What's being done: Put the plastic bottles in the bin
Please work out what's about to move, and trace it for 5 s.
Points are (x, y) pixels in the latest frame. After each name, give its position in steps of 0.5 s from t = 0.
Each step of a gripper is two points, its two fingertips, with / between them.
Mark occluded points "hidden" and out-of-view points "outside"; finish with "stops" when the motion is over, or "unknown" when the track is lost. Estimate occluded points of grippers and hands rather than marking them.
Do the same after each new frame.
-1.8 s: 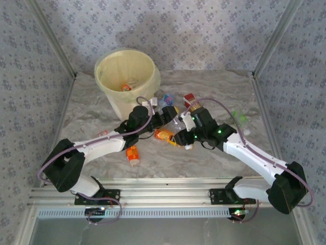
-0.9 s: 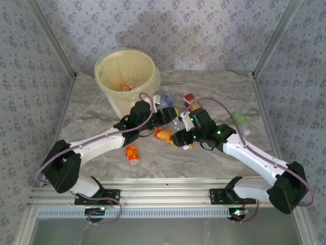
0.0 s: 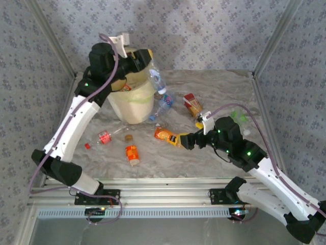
clear bottle with blue and white label: (155, 74) (123, 61) (129, 75) (130, 82) (130, 85) stops
robot's left gripper: (142, 53)/(149, 51) (108, 40)/(117, 37) (118, 55)/(128, 53) (123, 64)/(134, 61) (117, 68)/(134, 65) (132, 91)/(147, 95) (149, 121)/(161, 126) (154, 122)/(166, 128) (155, 124)/(167, 129) (155, 126)/(167, 131) (160, 128)/(172, 128)
robot's right gripper: (180, 131)/(195, 121) (182, 130)/(199, 122) (187, 129)/(205, 124) (186, 128)/(202, 125) (191, 123)/(206, 120) (194, 113)/(209, 109) (192, 104)/(206, 100) (191, 109)/(205, 104) (192, 111)/(203, 107) (193, 111)/(201, 108) (190, 114)/(199, 111)

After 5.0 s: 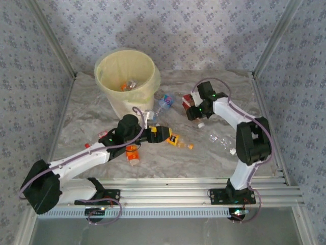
red and gold tea bottle: (192, 109) (188, 116) (184, 123) (181, 127) (179, 129) (173, 117) (164, 96) (155, 75) (145, 77) (135, 78) (126, 81)
robot's left gripper: (160, 128)/(171, 128) (163, 125)/(174, 122) (168, 119)/(177, 116) (170, 119)/(179, 115) (172, 119)/(178, 116) (171, 119)/(177, 116) (166, 95)/(173, 95) (142, 60)/(153, 62) (117, 47)/(129, 47) (114, 59)/(126, 59) (116, 71)/(127, 71)
robot's right gripper: (190, 114)/(199, 111) (184, 123)/(194, 120) (179, 129)/(188, 125) (175, 134)/(184, 129) (174, 136)/(183, 131) (171, 137)/(183, 131) (178, 133)/(193, 123) (188, 131)/(204, 122) (188, 132)/(205, 124) (187, 133)/(204, 126) (185, 135)/(202, 128)

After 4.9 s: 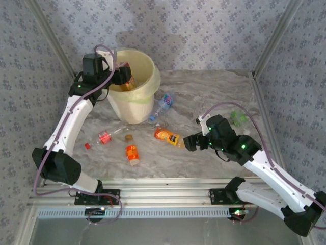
red and gold tea bottle: (127, 80) (125, 84) (123, 89) stops
orange juice bottle with orange cap: (172, 138) (172, 138) (172, 138) (172, 138) (172, 138) (170, 138) (170, 137) (173, 135) (173, 132) stops
robot's left gripper: (116, 69)/(128, 69) (116, 75)/(129, 73) (110, 72)/(128, 71) (116, 97)/(131, 96) (128, 128)/(139, 127) (133, 129)/(144, 128) (137, 133)/(148, 131) (143, 133)/(154, 130) (156, 124)/(166, 122) (160, 122)/(170, 119) (166, 118)/(173, 115)
robot's right gripper: (185, 135)/(202, 128) (182, 139)/(197, 132) (177, 143)/(190, 135) (173, 144)/(185, 135) (171, 144)/(183, 134) (171, 146)/(180, 137) (170, 144)/(177, 138) (174, 142)/(182, 137) (170, 137)/(178, 134) (169, 138)/(176, 135) (166, 140)/(173, 136)

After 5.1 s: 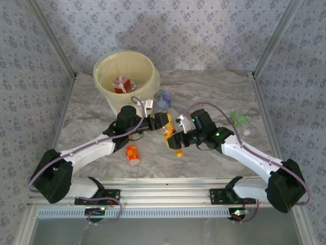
red and gold tea bottle: (123, 89) (123, 89) (123, 89) (123, 89) (123, 89) (123, 89) (120, 90) (117, 90) (115, 89) stops
orange juice bottle with orange cap: (171, 131) (170, 131) (164, 110) (139, 74) (129, 60) (135, 74) (136, 83) (133, 88) stops
robot's left gripper: (166, 117)/(172, 115) (165, 115)/(170, 114) (157, 91)/(164, 92) (121, 49)/(130, 48) (117, 42)/(128, 41) (132, 58)/(142, 58) (135, 68)/(145, 70) (133, 75)/(149, 77) (125, 65)/(142, 68) (147, 109)/(160, 115) (159, 124)/(170, 131)
robot's right gripper: (166, 140)/(173, 136) (165, 139)/(174, 133) (178, 130)/(191, 120) (184, 126)/(198, 118) (185, 128)/(201, 120) (189, 125)/(207, 120) (192, 128)/(211, 124) (194, 128)/(213, 125) (197, 127)/(216, 126) (210, 130)/(228, 135) (216, 129)/(233, 136)

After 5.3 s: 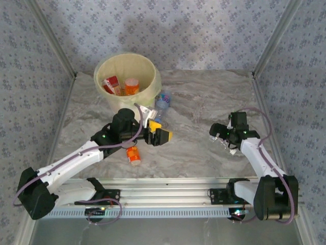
unlabelled clear bottle with white cap: (222, 142) (220, 146) (218, 151) (215, 154) (210, 157) (206, 156) (204, 156) (199, 151) (192, 146) (183, 144) (178, 143)
robot's left gripper: (161, 124)/(172, 132) (162, 126)/(172, 133) (163, 127)/(173, 134) (163, 128)/(174, 135) (163, 128)/(174, 135) (163, 129)/(173, 135) (163, 130)/(174, 135) (164, 130)/(174, 135) (167, 129)/(176, 132) (173, 127)/(180, 128) (176, 131)/(183, 132)
robot's right gripper: (214, 128)/(231, 134) (207, 135)/(223, 139) (204, 141)/(221, 142) (202, 147)/(219, 148) (199, 153)/(214, 152) (194, 148)/(210, 148) (194, 157)/(210, 156) (195, 156)/(206, 155) (185, 144)/(194, 143) (176, 143)/(183, 141) (173, 142)/(180, 139)

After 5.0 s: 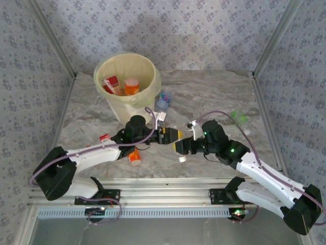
unlabelled clear bottle with white cap: (178, 143) (178, 143) (178, 140) (170, 120) (145, 74) (123, 55) (122, 61) (123, 66) (131, 79) (131, 81) (131, 82)
robot's left gripper: (176, 131)/(183, 132) (178, 130)/(182, 130) (179, 128)/(183, 129) (172, 109)/(178, 111) (136, 56)/(145, 58) (114, 45)/(124, 43) (113, 55)/(124, 52) (111, 57)/(125, 54) (113, 64)/(130, 63) (147, 109)/(159, 113) (159, 126)/(170, 134)
robot's right gripper: (173, 142)/(180, 139) (173, 142)/(179, 139) (172, 143)/(182, 138) (180, 145)/(192, 137) (183, 138)/(197, 130) (185, 135)/(199, 128) (187, 130)/(202, 128) (201, 122)/(218, 125) (224, 118)/(241, 126) (238, 111)/(253, 120) (238, 112)/(254, 121)

